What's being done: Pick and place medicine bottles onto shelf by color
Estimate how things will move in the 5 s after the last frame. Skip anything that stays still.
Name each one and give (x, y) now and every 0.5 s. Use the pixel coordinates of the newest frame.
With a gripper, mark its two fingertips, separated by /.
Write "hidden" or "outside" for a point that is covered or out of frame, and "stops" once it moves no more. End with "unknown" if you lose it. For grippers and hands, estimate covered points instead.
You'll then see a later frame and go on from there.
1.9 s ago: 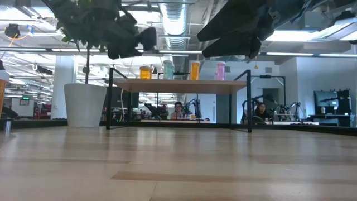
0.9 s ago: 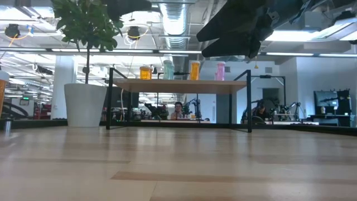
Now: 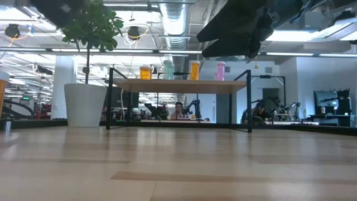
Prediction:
large orange pill bottle with white cap: (1, 95) (1, 95) (0, 95) (12, 90) (69, 68) (127, 45) (137, 52) (142, 62) (143, 68) stops
robot's left gripper: outside (16, 53)/outside (4, 107)/outside outside (92, 38)/(66, 24) (136, 37)/(132, 33) (137, 50)/(138, 46) (141, 58)/(142, 54) (141, 69)/(143, 66) stops
robot's right gripper: (198, 40)/(204, 56) (202, 36)/(207, 55) (202, 35)/(207, 54) (202, 35)/(207, 54) (205, 33)/(209, 53) (205, 32)/(209, 52) (204, 34)/(208, 53) stops

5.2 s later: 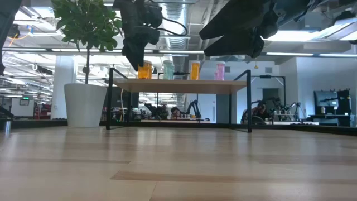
robot's left gripper: (138, 71)/(141, 67) (130, 52)/(132, 47) outside outside outside outside outside (72, 20)/(72, 20) (55, 20)/(55, 20) (82, 41)/(82, 41) (83, 42)/(83, 42)
robot's right gripper: (201, 37)/(207, 55) (200, 38)/(206, 56) (197, 30)/(202, 49) outside outside outside (305, 3)/(305, 3) (299, 40)/(298, 41) (298, 42)/(297, 44) stops

